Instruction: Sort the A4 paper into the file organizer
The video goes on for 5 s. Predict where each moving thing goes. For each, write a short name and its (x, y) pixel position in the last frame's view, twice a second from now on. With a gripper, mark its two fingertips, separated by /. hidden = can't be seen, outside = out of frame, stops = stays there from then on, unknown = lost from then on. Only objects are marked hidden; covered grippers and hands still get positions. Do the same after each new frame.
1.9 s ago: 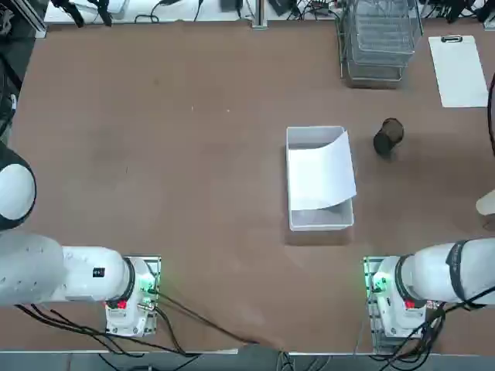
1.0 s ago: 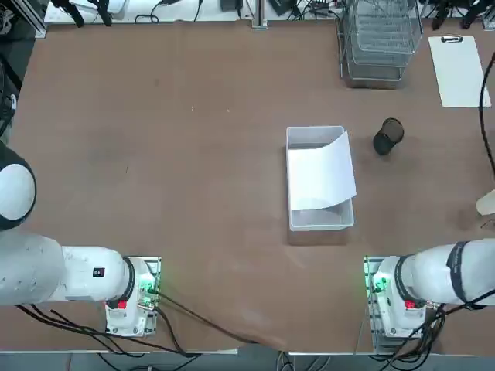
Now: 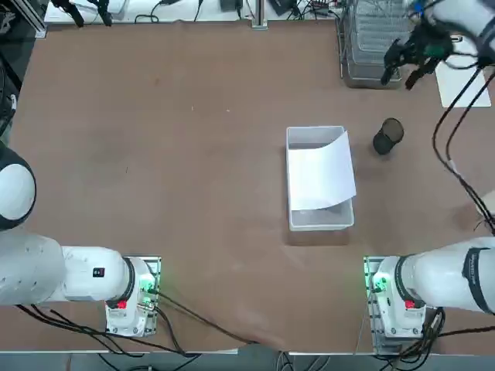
right gripper: (384, 83)/(408, 88) (364, 112)/(387, 113) (355, 132)/(376, 132) (349, 146)/(369, 146) (346, 154)/(365, 154) (344, 158)/(362, 158) (342, 162)/(359, 162) (342, 164)/(357, 164) (343, 164)/(356, 164) (345, 165)/(353, 165) (346, 162)/(351, 162)

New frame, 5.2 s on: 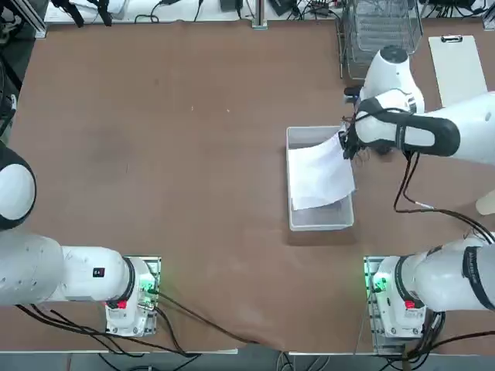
white A4 paper sheet: (322, 172) (332, 155) (347, 102) (370, 53) (379, 30) (384, 16) (389, 2) (388, 3) stops
right gripper: (346, 158)/(350, 158) (352, 127)/(356, 127) (373, 79)/(377, 80) (396, 31)/(399, 33) outside outside outside outside outside outside outside

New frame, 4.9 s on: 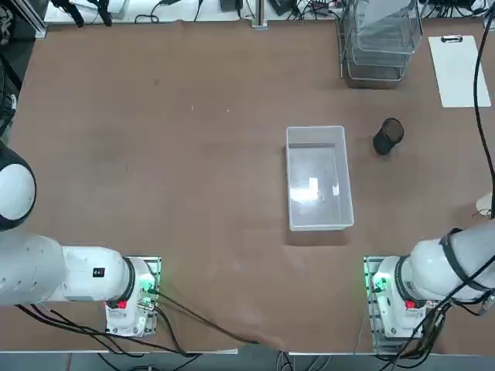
white A4 paper sheet: (386, 4) (385, 3) (383, 3) (386, 3) (392, 5) (398, 8) (399, 12) (396, 18) (395, 23) stops

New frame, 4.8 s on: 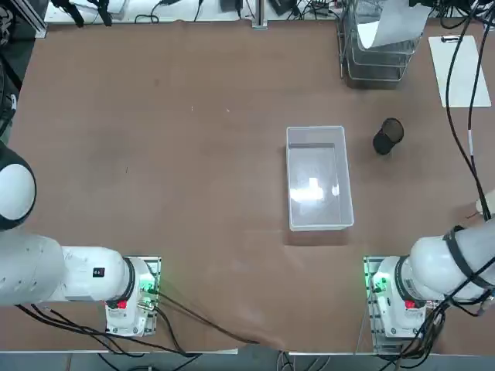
white A4 paper sheet: (394, 22) (393, 28) (391, 33) (392, 34) (393, 31) (392, 33) (391, 37) stops
right gripper: (409, 5)/(411, 6) (405, 11)/(408, 13) (402, 18)/(404, 20) (401, 18)/(403, 21) (403, 15)/(405, 17) (404, 18)/(406, 20) (402, 26)/(404, 28) (400, 31)/(402, 34) stops

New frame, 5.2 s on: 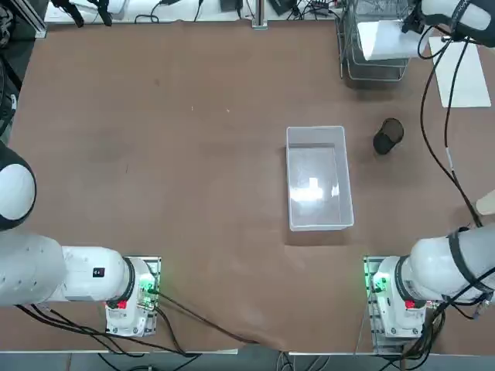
white A4 paper sheet: (392, 39) (399, 37) (403, 33) (401, 23) (394, 11) (390, 8) (386, 7) stops
right gripper: (402, 30)/(405, 32) (411, 29)/(414, 31) (415, 25)/(417, 28) (410, 19)/(412, 22) (404, 16)/(406, 18) (398, 16)/(400, 18) (393, 17)/(395, 19) (390, 18)/(392, 20) (390, 25)/(392, 27) stops

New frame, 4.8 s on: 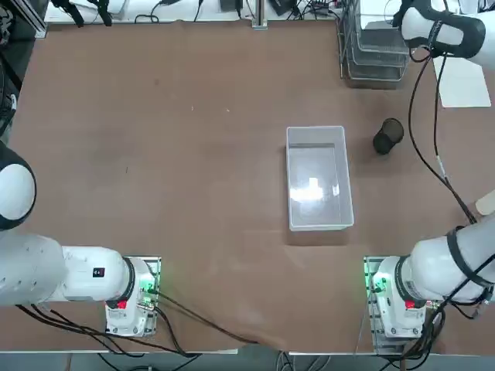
white A4 paper sheet: (385, 9) (384, 8) (384, 8) (384, 11) (384, 20) stops
right gripper: (392, 24)/(394, 26) (392, 22)/(394, 26) (392, 21)/(392, 28) (392, 17)/(392, 33) (393, 14)/(394, 41) (397, 17)/(404, 44) (401, 25)/(418, 44) (408, 28)/(432, 37) (417, 20)/(444, 21) (424, 15)/(452, 14) (430, 12)/(460, 10)

